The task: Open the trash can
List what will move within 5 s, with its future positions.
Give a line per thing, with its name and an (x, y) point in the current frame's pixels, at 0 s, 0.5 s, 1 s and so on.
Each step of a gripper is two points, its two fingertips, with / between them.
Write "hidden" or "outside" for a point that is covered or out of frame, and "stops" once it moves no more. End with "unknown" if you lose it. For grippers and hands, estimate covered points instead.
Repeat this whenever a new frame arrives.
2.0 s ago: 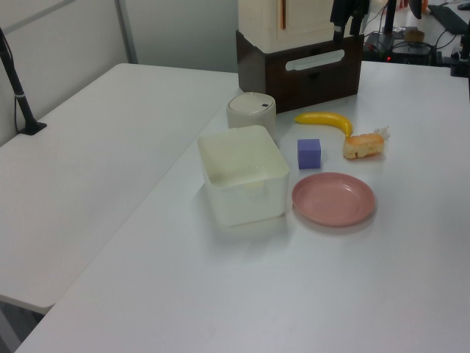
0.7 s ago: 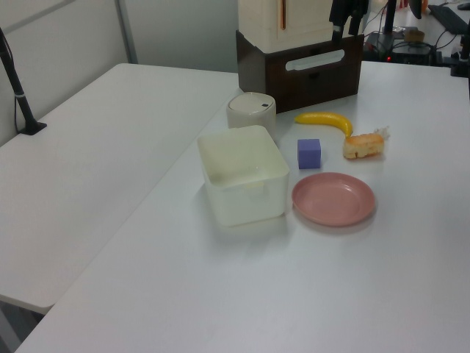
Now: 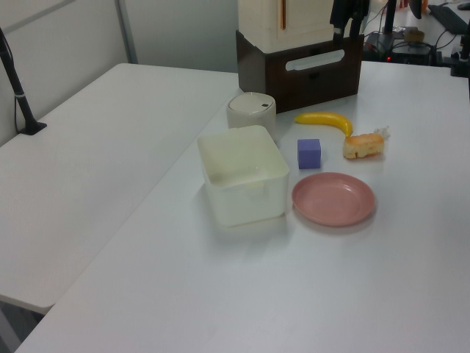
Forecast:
small beige trash can: (252, 118) (252, 118) (252, 118) (252, 118) (252, 118) (252, 118) (245, 118) (240, 117) stops
gripper: (353, 37)/(337, 44) (354, 35)/(338, 42) (354, 33)/(342, 41) (347, 33)/(336, 41) (336, 53)/(335, 56) (292, 75)/(292, 76) (272, 113)/(272, 113) (261, 96)/(261, 96) (253, 87)/(253, 88) (250, 91)/(250, 91) (245, 93)/(245, 93)

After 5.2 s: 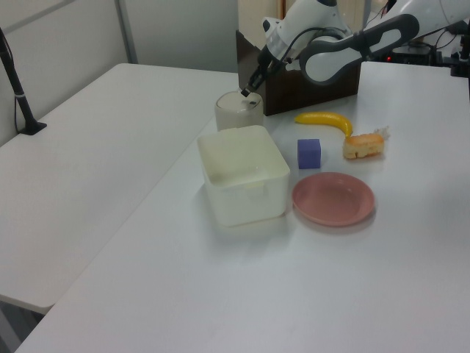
gripper: (245, 94)/(245, 94) (245, 97)/(245, 97) (250, 97)/(249, 98) (252, 100)/(252, 100) (252, 100)/(252, 100) (253, 100)/(253, 101) (254, 100)/(254, 100) (254, 98)/(254, 98) (255, 84)/(254, 84) (279, 47)/(279, 47) (341, 34)/(340, 35)

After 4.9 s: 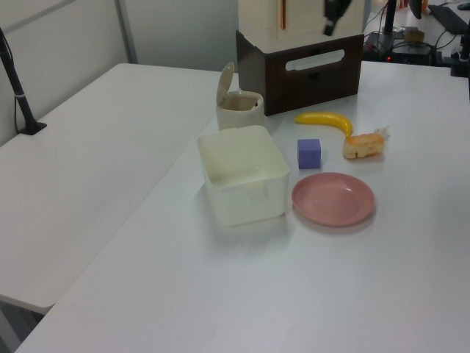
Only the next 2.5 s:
gripper: (326, 35)/(326, 36) (363, 21)/(355, 26) (366, 22)/(355, 30) (362, 26)/(350, 35) stops

